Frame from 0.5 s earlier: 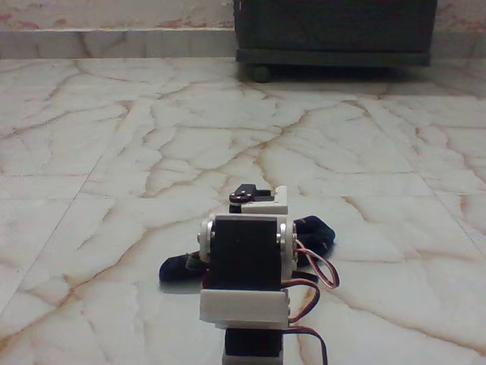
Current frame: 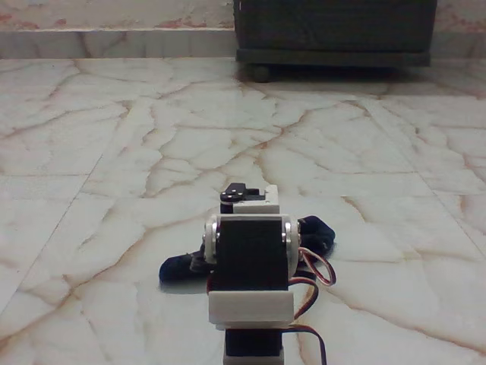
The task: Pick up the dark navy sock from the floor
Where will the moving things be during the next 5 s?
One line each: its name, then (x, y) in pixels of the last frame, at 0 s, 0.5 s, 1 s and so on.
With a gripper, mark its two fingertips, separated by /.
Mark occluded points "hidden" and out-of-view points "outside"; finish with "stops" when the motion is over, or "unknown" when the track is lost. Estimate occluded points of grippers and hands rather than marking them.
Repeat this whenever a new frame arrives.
dark navy sock: (251, 252) (251, 252) (251, 252) (251, 252) (251, 252) (251, 254) (249, 255) (245, 251) (243, 250) (278, 189) (267, 176)
gripper: (260, 195)/(260, 195) (263, 201)/(263, 200) (267, 215)/(267, 215) (283, 233)/(283, 233) (281, 268)/(280, 261) (276, 289)/(275, 282) (275, 288)/(275, 288) (275, 270)/(275, 269) (263, 261)/(263, 261) (271, 237)/(271, 237) (279, 187)/(279, 187)

